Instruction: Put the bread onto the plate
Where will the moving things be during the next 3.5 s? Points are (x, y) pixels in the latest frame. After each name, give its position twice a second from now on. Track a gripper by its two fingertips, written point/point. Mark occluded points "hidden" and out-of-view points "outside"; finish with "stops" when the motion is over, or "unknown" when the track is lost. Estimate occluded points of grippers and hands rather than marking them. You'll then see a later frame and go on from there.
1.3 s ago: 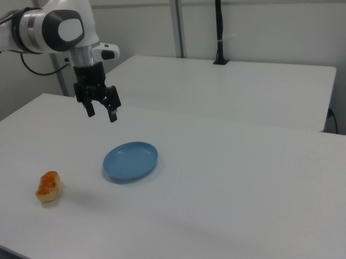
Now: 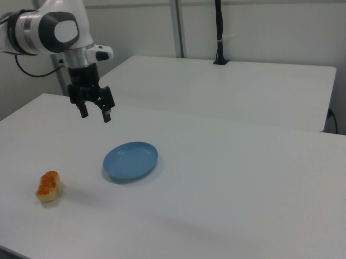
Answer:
bread roll: (48, 187) (48, 187) (48, 187) (48, 187) (49, 186) (80, 162) (113, 138) (128, 155)
gripper: (108, 121)/(88, 117) (74, 126)/(51, 125) (60, 158)/(37, 160) (57, 179)/(32, 183) (52, 186)/(42, 187) (56, 162)/(53, 163) (116, 138)/(113, 139) (133, 159)/(128, 159)

